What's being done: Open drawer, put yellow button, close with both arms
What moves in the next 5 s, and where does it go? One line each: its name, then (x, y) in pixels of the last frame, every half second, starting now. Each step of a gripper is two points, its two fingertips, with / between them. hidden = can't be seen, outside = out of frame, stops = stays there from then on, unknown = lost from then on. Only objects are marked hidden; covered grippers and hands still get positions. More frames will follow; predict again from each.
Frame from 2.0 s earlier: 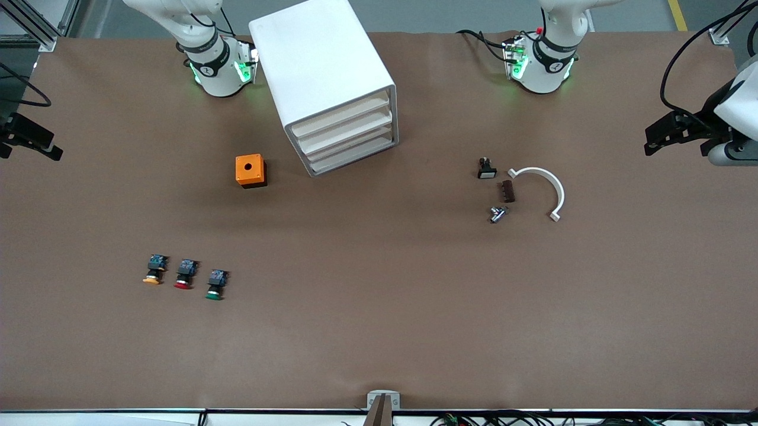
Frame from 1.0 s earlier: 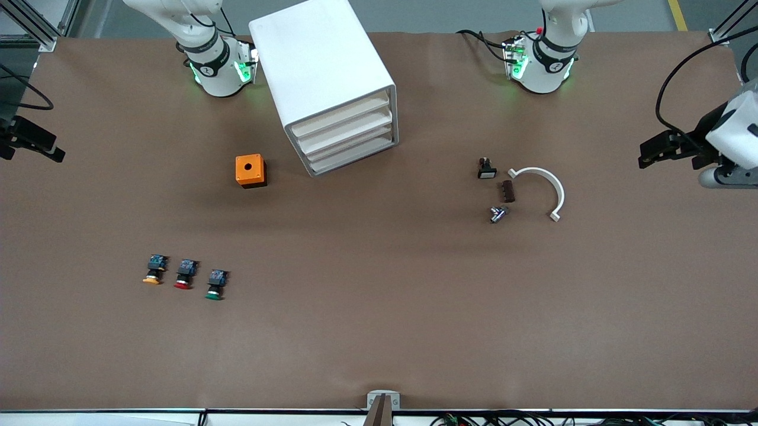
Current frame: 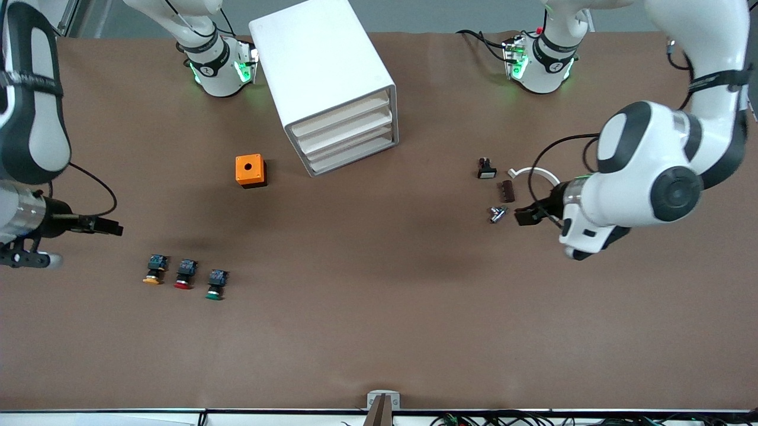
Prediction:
yellow push button: (154, 269) (154, 269) (154, 269) (154, 269) (154, 269) (151, 269) (144, 262) (156, 247) (197, 214) (258, 173) (325, 152)
white drawer: (323, 67) (323, 67) (323, 67) (323, 67) (323, 67) (325, 71) (331, 88) (343, 116) (346, 125) stops
robot's left gripper: (518, 213)/(550, 194) (453, 200)/(472, 169) (404, 174)/(409, 140) (372, 152)/(369, 125) (355, 134)/(349, 117) (343, 117)/(340, 107) (343, 120)/(342, 116) (360, 157)/(358, 154) (361, 180)/(356, 166) (399, 217)/(388, 190) (437, 242)/(427, 212)
robot's right gripper: (83, 228)/(119, 231) (108, 248)/(140, 251) (128, 256)/(158, 259) (138, 258)/(164, 260) (150, 260)/(163, 261) (148, 260)/(160, 261) (132, 255)/(146, 255) (154, 232)/(169, 235) (201, 199)/(214, 208) (266, 154)/(278, 166) (335, 137)/(343, 151)

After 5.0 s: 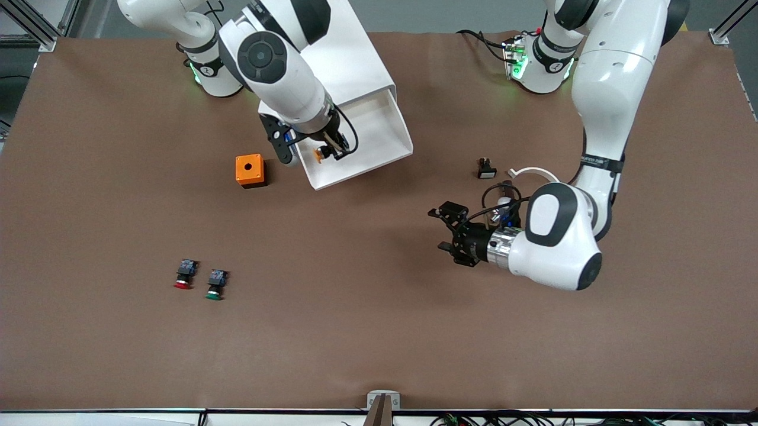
yellow push button: (330, 150) (345, 153) (350, 162) (351, 160) (350, 158) (349, 155) (348, 153) (340, 134) (334, 119) stops
white drawer: (346, 125) (346, 125) (346, 125) (346, 125) (345, 123) (344, 119) (342, 116) (332, 90) (325, 71) stops
robot's left gripper: (439, 244)/(430, 213) (465, 258)/(464, 221) (477, 260)/(488, 225) (467, 252)/(491, 226) (417, 227)/(449, 212) (376, 202)/(409, 190) (355, 177)/(387, 165) (342, 154)/(373, 143) (336, 141)/(367, 130) (338, 142)/(369, 130) (412, 217)/(442, 196)
robot's right gripper: (338, 136)/(345, 150) (355, 140)/(360, 154) (356, 144)/(362, 163) (314, 148)/(330, 180) (195, 173)/(226, 197) (86, 182)/(125, 196) (68, 169)/(110, 178) (44, 172)/(87, 176) (33, 174)/(80, 176) (23, 174)/(74, 176) (26, 174)/(77, 176)

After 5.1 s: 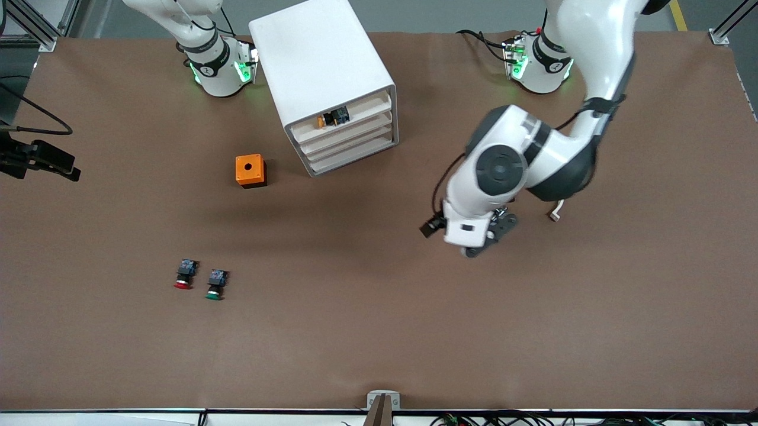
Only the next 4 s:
robot's left gripper: (432, 229)/(461, 207) (498, 242)/(530, 218) (560, 232)/(600, 213) (614, 204)/(664, 192) (646, 166)/(700, 159) (654, 137)/(709, 131) (655, 129)/(709, 124) stops

